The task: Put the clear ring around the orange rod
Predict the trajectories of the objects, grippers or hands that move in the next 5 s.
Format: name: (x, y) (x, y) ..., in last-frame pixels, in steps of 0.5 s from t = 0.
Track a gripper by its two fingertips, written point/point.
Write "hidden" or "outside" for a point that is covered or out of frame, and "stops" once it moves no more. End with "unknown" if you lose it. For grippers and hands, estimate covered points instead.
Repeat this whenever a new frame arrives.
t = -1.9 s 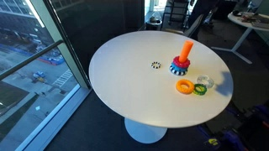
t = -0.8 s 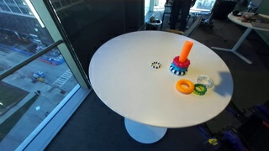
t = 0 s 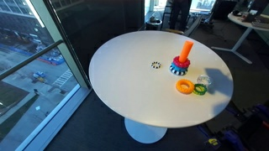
gripper: (257, 16)/(249, 22) (243, 34)/(235, 41) (238, 39)/(230, 46) (237, 45)/(229, 52) (230, 57)/(223, 64) (223, 66)/(215, 73) (219, 69)/(211, 77) (215, 71)/(207, 78) (212, 73)/(204, 80) (210, 74)/(204, 80) (207, 76)/(205, 78)

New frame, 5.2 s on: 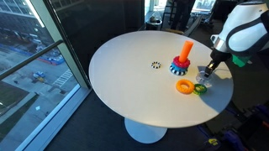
clear ring: (204, 78) (212, 63) (220, 48) (216, 35) (206, 35) (196, 35) (193, 38) (191, 40) (190, 42) (186, 51) (183, 59)
gripper: (208, 74)/(206, 76) (217, 63)/(214, 64) (224, 47)/(221, 49) (220, 35)/(217, 36) (210, 32)/(207, 33) (201, 35)/(198, 37) (197, 38)/(194, 39) (196, 40)/(193, 41) (196, 40)/(193, 41) (198, 38)/(190, 41) (205, 36)/(194, 41)

